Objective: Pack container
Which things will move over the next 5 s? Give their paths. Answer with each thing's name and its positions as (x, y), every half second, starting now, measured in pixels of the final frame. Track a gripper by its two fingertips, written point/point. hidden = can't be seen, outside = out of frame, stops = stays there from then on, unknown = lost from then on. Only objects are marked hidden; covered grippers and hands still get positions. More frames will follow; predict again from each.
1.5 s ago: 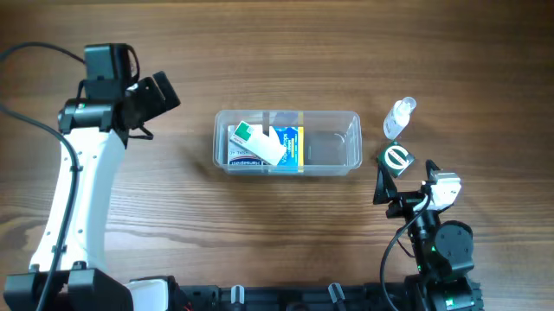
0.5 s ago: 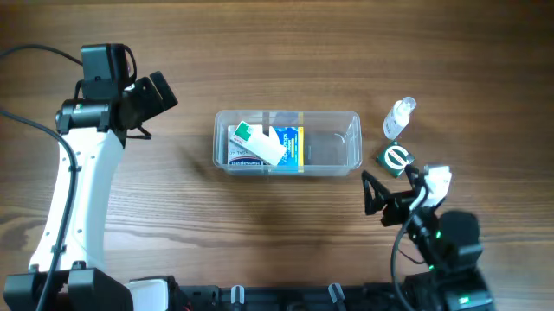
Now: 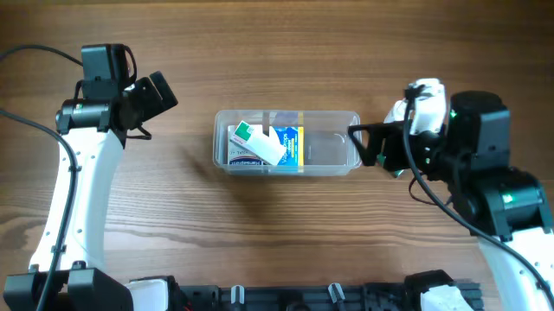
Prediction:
white and green medicine box: (258, 143) (258, 143) (258, 143) (258, 143) (258, 143) (258, 143) (258, 148) (258, 154) stops
right gripper: (349, 131)/(367, 126) (309, 137)/(322, 127) (270, 143)/(277, 128) (268, 143)/(279, 130) (264, 140)/(274, 132) (261, 140)/(271, 132) (260, 139)/(271, 131) (263, 136)/(275, 129) (291, 128)/(307, 123) (357, 112)/(383, 113) (381, 109)/(414, 112)

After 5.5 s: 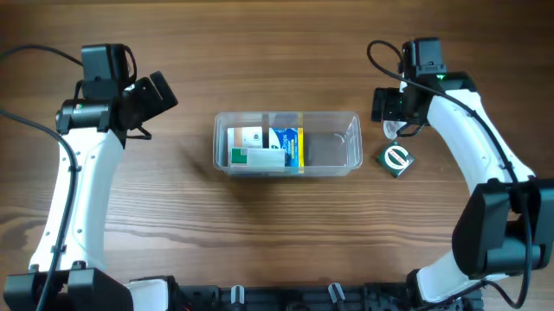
small white bottle: (398, 118) (398, 118) (398, 118) (398, 118) (389, 116) (356, 111) (333, 127) (337, 134) (341, 137) stops
right gripper: (379, 114)/(414, 117) (385, 116)/(410, 120) (387, 117)/(409, 120) (389, 117)/(408, 120) (383, 117)/(401, 120) (359, 121)/(374, 121) (330, 130)/(347, 132) (328, 135)/(347, 138) (329, 138)/(351, 140) stops

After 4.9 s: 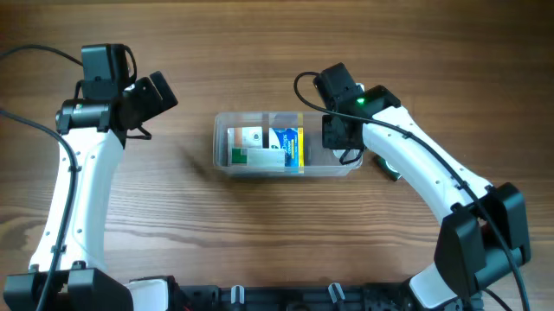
right gripper: (332, 139)/(354, 141) (331, 139)/(354, 141) (327, 140)/(356, 141) (326, 141)/(357, 141) (333, 131)/(362, 135) (372, 131)/(401, 139) (359, 148)/(388, 155) (366, 148)/(397, 162) (373, 148)/(406, 169) (379, 149)/(415, 176) (379, 149)/(415, 176)

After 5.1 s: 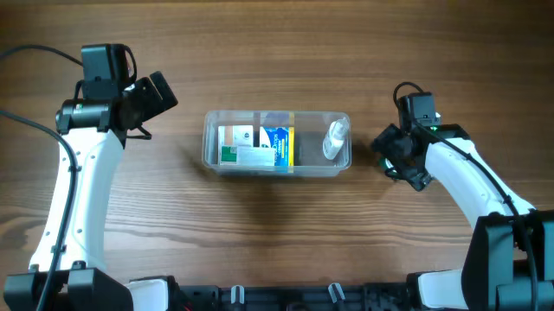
dark green box with round white logo: (396, 162) (396, 162) (396, 163) (396, 163) (396, 164) (403, 148) hidden hidden (310, 150) stops
right gripper: (379, 149)/(415, 176) (381, 148)/(416, 175) (382, 148)/(416, 174) (383, 151)/(413, 174) (385, 153)/(411, 173) (393, 139)/(416, 158) (355, 129)/(371, 148) (309, 137)/(326, 151) (299, 147)/(325, 152) (293, 150)/(328, 153) (322, 160)/(367, 155)

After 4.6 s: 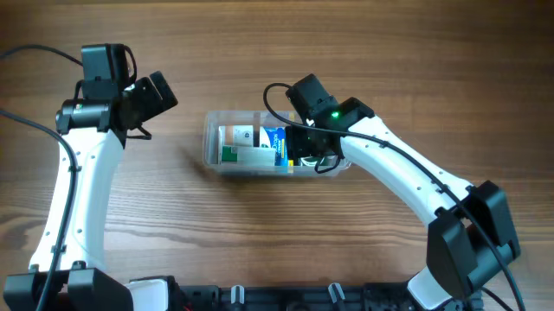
right gripper: (292, 150)/(330, 153) (334, 164)/(381, 156) (382, 191)/(435, 172) (444, 263)/(492, 233) (463, 298)/(506, 258) (413, 274)/(450, 233) (346, 224)/(378, 188) (321, 206)/(353, 178) (319, 204)/(350, 179) (333, 192)/(372, 167) (374, 168)/(427, 154)

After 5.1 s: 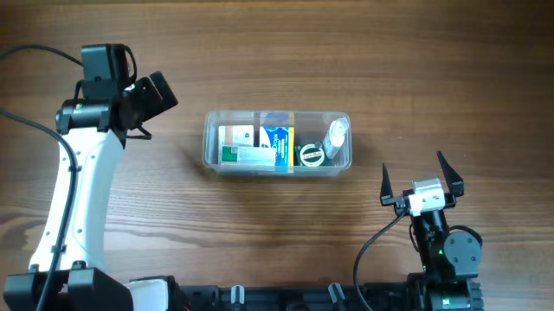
left gripper: (142, 109)/(170, 95) (142, 110)/(170, 97) (140, 146)/(172, 131) (133, 184)/(175, 170) (137, 166)/(180, 157) (149, 164)/(195, 164) (149, 161)/(201, 167) (143, 161)/(195, 166) stops

